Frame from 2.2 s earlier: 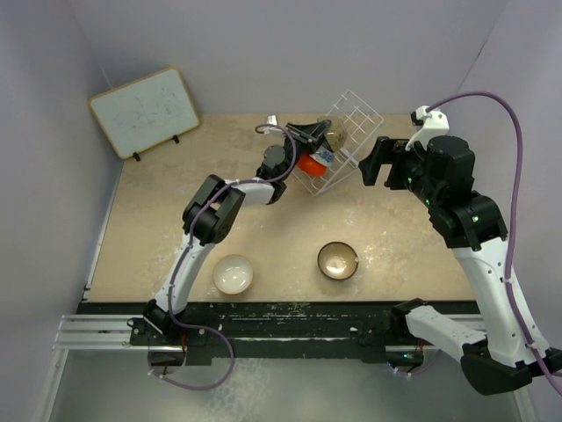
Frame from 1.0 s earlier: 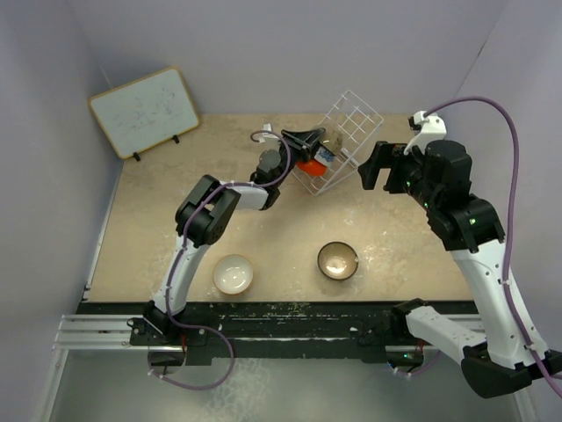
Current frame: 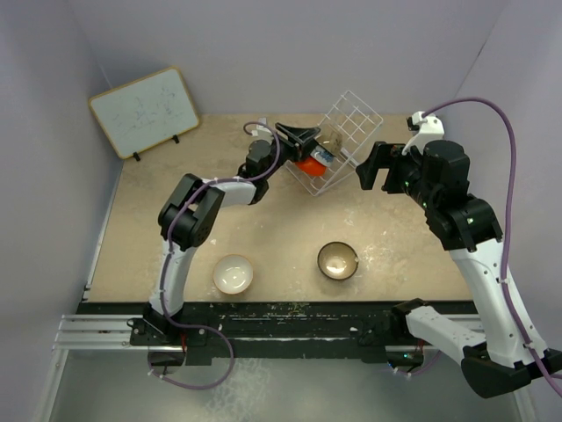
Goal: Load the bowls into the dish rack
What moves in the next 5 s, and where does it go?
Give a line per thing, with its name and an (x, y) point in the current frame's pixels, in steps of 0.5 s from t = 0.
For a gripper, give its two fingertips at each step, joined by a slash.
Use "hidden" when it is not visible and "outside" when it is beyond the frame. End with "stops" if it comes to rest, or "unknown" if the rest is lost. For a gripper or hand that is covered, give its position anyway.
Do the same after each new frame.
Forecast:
dark brown patterned bowl: (337, 261) (337, 261) (337, 261) (337, 261) (337, 261) hidden (335, 258) hidden hidden (337, 120) (332, 113)
robot's left gripper: (317, 140)/(318, 129) (312, 142)/(313, 130) (299, 150)/(306, 138) (317, 206)/(334, 214) (344, 261)/(355, 280) (345, 275)/(351, 289) (346, 277)/(347, 277) (355, 233)/(356, 234) (351, 130)/(351, 130) (337, 110)/(337, 110) (326, 105)/(326, 105)
robot's right gripper: (358, 167)/(393, 166) (358, 169)/(392, 168) (365, 158)/(400, 158) (377, 138)/(415, 138) (376, 139)/(414, 139) (378, 145)/(416, 144) (377, 146)/(415, 146) (384, 144)/(423, 145) (391, 131)/(432, 131) stops

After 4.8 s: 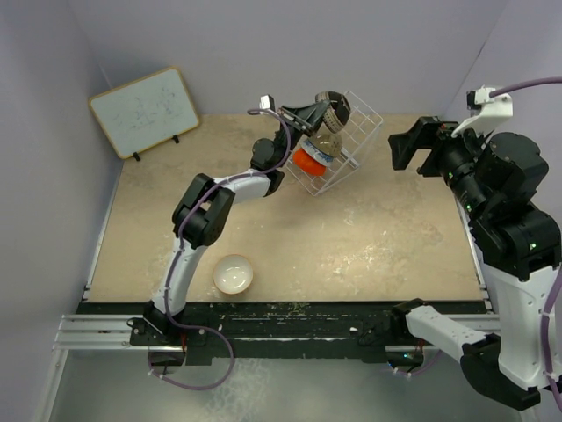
dark brown patterned bowl: (334, 111) (328, 116) (330, 117) (333, 118) (334, 117) (333, 118) (336, 121) (340, 124) (341, 124) (339, 127) (338, 129)
robot's left gripper: (329, 101)/(328, 101) (323, 105)/(323, 105) (324, 107)/(324, 107) (326, 108)/(325, 108) (328, 109)/(327, 108) (331, 111)/(329, 109) (338, 113)/(337, 110) (342, 117)/(340, 113) (342, 117)/(339, 110) (339, 122)/(337, 109) (334, 130)/(334, 114)
robot's right gripper: (392, 135)/(434, 134) (392, 135)/(434, 135) (394, 137)/(436, 137) (390, 141)/(432, 141) (388, 143)/(430, 143) (388, 143)/(430, 143) (388, 143)/(429, 143) (385, 146)/(426, 145) (384, 146)/(425, 145) (384, 145)/(424, 144) (381, 144)/(421, 143)

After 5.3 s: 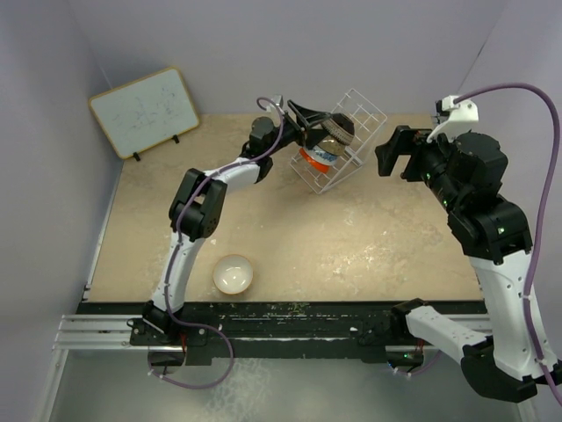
white striped bowl: (233, 274) (233, 274) (233, 274) (233, 274) (233, 274) hidden hidden hidden (310, 172) (343, 108) (347, 97)
robot's left gripper: (328, 132)/(329, 116) (310, 142)/(315, 125) (285, 147)/(295, 137) (259, 219)/(277, 221) (254, 259)/(270, 263) (249, 276)/(259, 278) (249, 279)/(252, 280) (267, 270)/(268, 270) (330, 169)/(330, 169) (351, 95)/(351, 95) (350, 86)/(350, 86)
robot's right gripper: (378, 147)/(418, 146) (378, 146)/(417, 145) (377, 145)/(416, 144) (373, 145)/(410, 143) (369, 149)/(406, 147) (367, 152)/(403, 150) (367, 152)/(403, 150) (372, 151)/(409, 149) (388, 137)/(429, 136) (394, 139)/(436, 138) (394, 140)/(436, 139)

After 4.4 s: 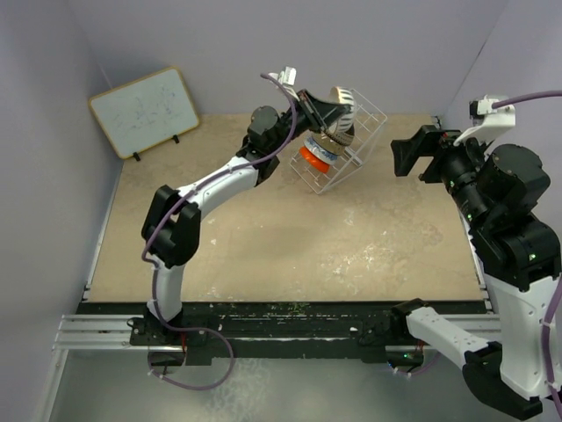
white striped bowl: (342, 110) (346, 99) (350, 96) (350, 105) (348, 108) (350, 116) (349, 117) (348, 118) stops
robot's left gripper: (349, 107)/(349, 107) (351, 89)/(351, 89) (346, 89)/(346, 89) (344, 96)/(344, 96) (342, 99)/(342, 98) (345, 106)/(344, 106) (343, 109)/(342, 107) (342, 112)/(341, 107) (342, 116)/(342, 105) (332, 119)/(333, 102) (313, 132)/(320, 114)

